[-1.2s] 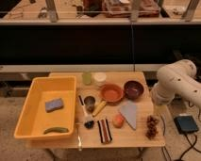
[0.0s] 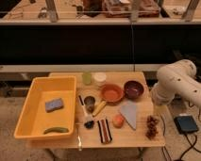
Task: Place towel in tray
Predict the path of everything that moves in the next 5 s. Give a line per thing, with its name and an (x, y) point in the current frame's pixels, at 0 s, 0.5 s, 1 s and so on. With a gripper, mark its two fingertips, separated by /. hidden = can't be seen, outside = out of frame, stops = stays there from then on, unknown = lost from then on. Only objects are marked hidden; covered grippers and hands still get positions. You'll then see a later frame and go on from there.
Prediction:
robot's right gripper: (155, 114)/(150, 96) (155, 114)/(150, 96) (154, 114)/(150, 96) (152, 117)/(146, 98) (145, 125)/(139, 107) (145, 125)/(138, 107) (141, 124)/(133, 108) (139, 123)/(130, 107) (136, 123)/(127, 108) (135, 124)/(126, 110) (133, 122)/(128, 113)

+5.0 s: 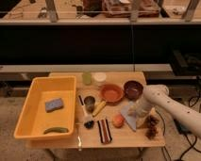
light blue-gray towel: (130, 116) (131, 118) (131, 114) (135, 102) (130, 89) (110, 83) (85, 82) (62, 85) (52, 91) (54, 94) (57, 94)
robot's right gripper: (133, 122)/(128, 113) (131, 118)/(131, 117) (133, 114)/(132, 113) (137, 102)/(137, 101) (136, 87)/(135, 86) (113, 83)/(113, 81) (88, 82)/(87, 81) (65, 84)/(64, 83) (53, 91)/(52, 89) (61, 97)/(54, 87) (65, 100)/(53, 84)

